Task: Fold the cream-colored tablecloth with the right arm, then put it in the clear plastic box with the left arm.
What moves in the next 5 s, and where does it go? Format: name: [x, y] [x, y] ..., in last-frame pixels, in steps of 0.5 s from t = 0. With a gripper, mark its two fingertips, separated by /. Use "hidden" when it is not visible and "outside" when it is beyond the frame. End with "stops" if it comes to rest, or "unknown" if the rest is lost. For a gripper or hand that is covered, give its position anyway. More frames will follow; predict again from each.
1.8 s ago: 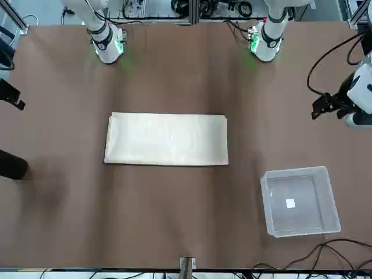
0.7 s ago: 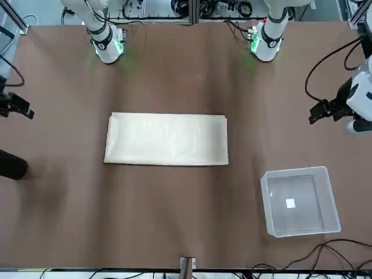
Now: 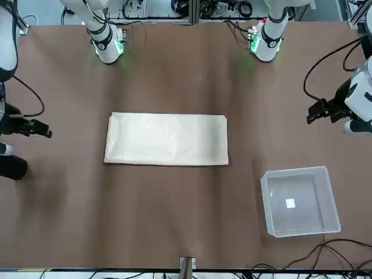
left gripper: [52, 132]/[51, 138] [68, 137]/[67, 142] [83, 140]/[82, 145] [94, 143]/[93, 147] [101, 144]/[99, 148] [107, 144]/[106, 148] [113, 144]/[112, 148] [116, 141]/[115, 146] [119, 138]/[118, 143] [121, 137]/[119, 142] [122, 138]/[121, 142]

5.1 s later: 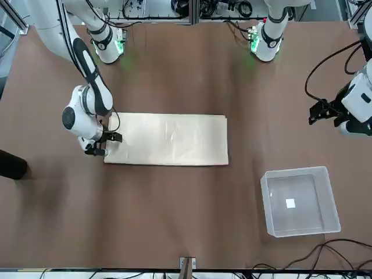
cream-colored tablecloth: [167, 139] [167, 139] [167, 139] [167, 139] [167, 139] [167, 139] [170, 139] [168, 139] [162, 137] [155, 134] [150, 132]
left gripper: [123, 138]/[121, 142] [121, 138]/[120, 143] [120, 139]/[119, 143] [119, 140]/[118, 144] [118, 141]/[117, 144] [119, 142]/[118, 144] [120, 143]/[120, 145] [119, 141]/[119, 143] [114, 136]/[114, 138] [109, 131]/[108, 133] [106, 128]/[105, 130]

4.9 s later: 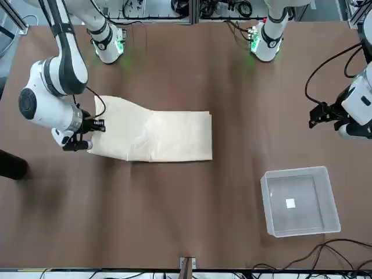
cream-colored tablecloth: [150, 133] [149, 130] [151, 128] [155, 126] [157, 125] [161, 125] [167, 127] [170, 128] [174, 129] stops
left gripper: [105, 129]/[105, 131] [108, 123]/[108, 125] [112, 118]/[111, 120] [121, 114]/[120, 116] [128, 112]/[127, 114] [136, 111]/[135, 113] [145, 115]/[144, 117] [151, 117]/[150, 120] [156, 120]/[155, 122] [159, 122]/[158, 124] [164, 122]/[163, 124]

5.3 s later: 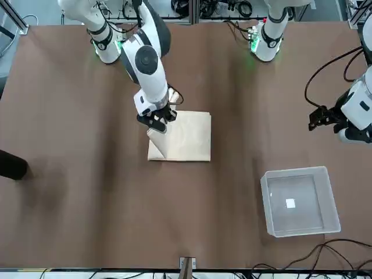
left gripper: [167, 121]/[166, 124] [171, 120]/[170, 122] [177, 122]/[176, 124] [178, 124]/[177, 127] [179, 125]/[177, 127] [181, 126]/[177, 128] [186, 130]/[176, 131] [182, 135]/[170, 135] [158, 136]/[149, 135] [128, 136]/[123, 135] [92, 132]/[90, 140]
right gripper: [309, 124]/[310, 131] [308, 125]/[310, 131] [308, 125]/[309, 131] [308, 126]/[309, 132] [313, 120]/[314, 126] [311, 119]/[312, 126] [310, 119]/[311, 126] [292, 121]/[293, 127] [256, 122]/[257, 130] [223, 125]/[222, 134] [213, 137]/[212, 144]

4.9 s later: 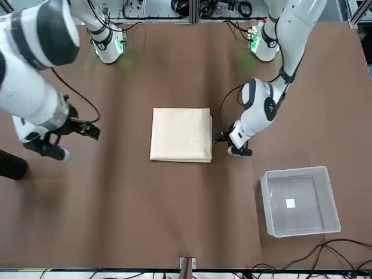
cream-colored tablecloth: [181, 135] [181, 135] [181, 135] [181, 135] [181, 135] [184, 135] [195, 138] [205, 133] [208, 131] [203, 130] [198, 130]
left gripper: [99, 132]/[97, 140] [63, 134]/[61, 141] [40, 136]/[39, 143] [37, 143]/[34, 150] [35, 138]/[32, 145] [39, 137]/[37, 143] [44, 139]/[42, 146] stops
right gripper: [216, 137]/[214, 144] [204, 135]/[204, 143] [200, 137]/[200, 145] [196, 135]/[196, 144] [201, 139]/[201, 143] [205, 140]/[205, 143] [213, 141]/[214, 144] [220, 134]/[221, 137] [217, 131]/[218, 133] [206, 129]/[207, 132] [197, 132]/[198, 134]

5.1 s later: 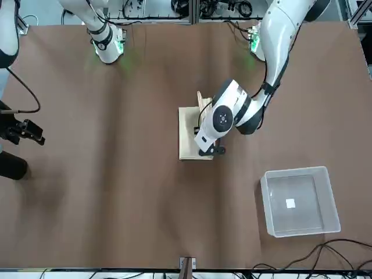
cream-colored tablecloth: [197, 130] [195, 134] [194, 136] [193, 137] [193, 137] [193, 137] [193, 137] [193, 137] [193, 137] [191, 137] [186, 138]
left gripper: [45, 139]/[43, 145] [45, 139]/[43, 146] [45, 139]/[42, 146] [45, 139]/[43, 146] [45, 139]/[43, 146] [44, 139]/[42, 146] [44, 139]/[41, 146] [42, 138]/[40, 145] [41, 135]/[38, 141] [37, 132]/[34, 138] [31, 126]/[28, 132]
right gripper: [195, 133]/[196, 135] [189, 138]/[190, 140] [183, 141]/[183, 146] [181, 144]/[181, 153] [191, 146]/[192, 154] [201, 137]/[201, 144] [210, 133]/[208, 139] [207, 135]/[205, 142] [198, 140]/[196, 148] [195, 142]/[193, 148] [196, 145]/[195, 149]

